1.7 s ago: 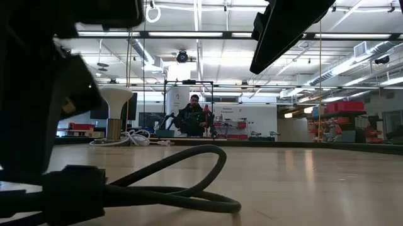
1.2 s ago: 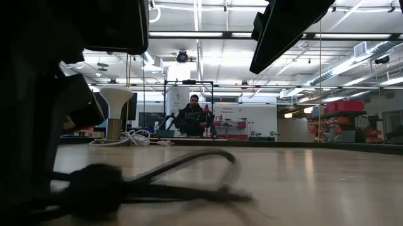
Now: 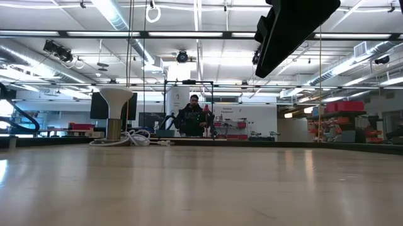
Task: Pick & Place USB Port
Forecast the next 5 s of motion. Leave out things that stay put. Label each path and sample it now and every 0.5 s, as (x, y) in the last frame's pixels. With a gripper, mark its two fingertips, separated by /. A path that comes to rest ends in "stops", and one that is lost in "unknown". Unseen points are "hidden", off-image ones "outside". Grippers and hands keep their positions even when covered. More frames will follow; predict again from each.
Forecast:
robot's left gripper: outside outside outside outside outside outside outside outside outside outside (136, 4)/(137, 4)
robot's right gripper: (268, 69)/(262, 75) (262, 70)/(258, 75) (263, 71)/(259, 76) (263, 71)/(259, 76) (263, 71)/(259, 76) (263, 70)/(258, 76) (259, 70)/(255, 75) (256, 69)/(253, 74) (201, 26)/(200, 32) (228, 0)/(228, 6) outside

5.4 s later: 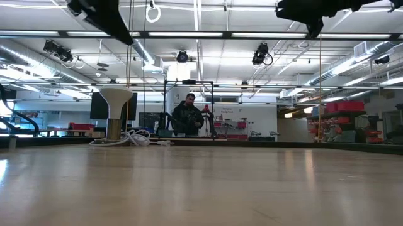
robot's left gripper: (130, 43)/(131, 44) (110, 55)/(111, 55) (75, 23)/(74, 22) (59, 41)/(58, 39) (72, 48)/(71, 46) (72, 48)/(71, 47) (45, 57)/(42, 54) (24, 56)/(20, 53) outside (57, 45)/(55, 41) (99, 67)/(99, 64)
robot's right gripper: (278, 5)/(276, 13) outside/(286, 11) (289, 3)/(285, 14) outside outside/(320, 4) (329, 25)/(317, 35) (319, 31)/(310, 40) (323, 20)/(314, 29) outside/(325, 6) outside outside

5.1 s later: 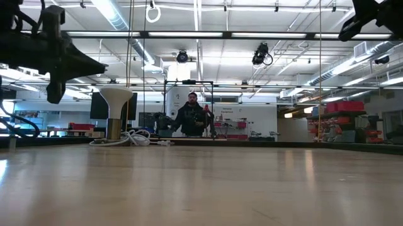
robot's left gripper: (103, 70)/(103, 67) (107, 82)/(108, 80) (107, 82)/(108, 80) (105, 83)/(106, 81) (106, 82)/(107, 80) (104, 53)/(102, 51) (106, 74)/(104, 73) (105, 73)/(104, 71) (105, 71)/(104, 69) (104, 44)/(103, 41) (108, 48)/(106, 46)
robot's right gripper: outside outside outside outside (329, 14)/(322, 21) (319, 39)/(314, 44) (318, 53)/(314, 57) stops

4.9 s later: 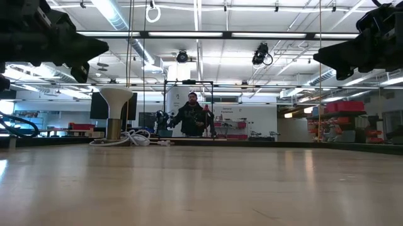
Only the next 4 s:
robot's left gripper: (107, 47)/(106, 45) (100, 41)/(99, 38) (100, 49)/(98, 47) (103, 53)/(102, 51) stops

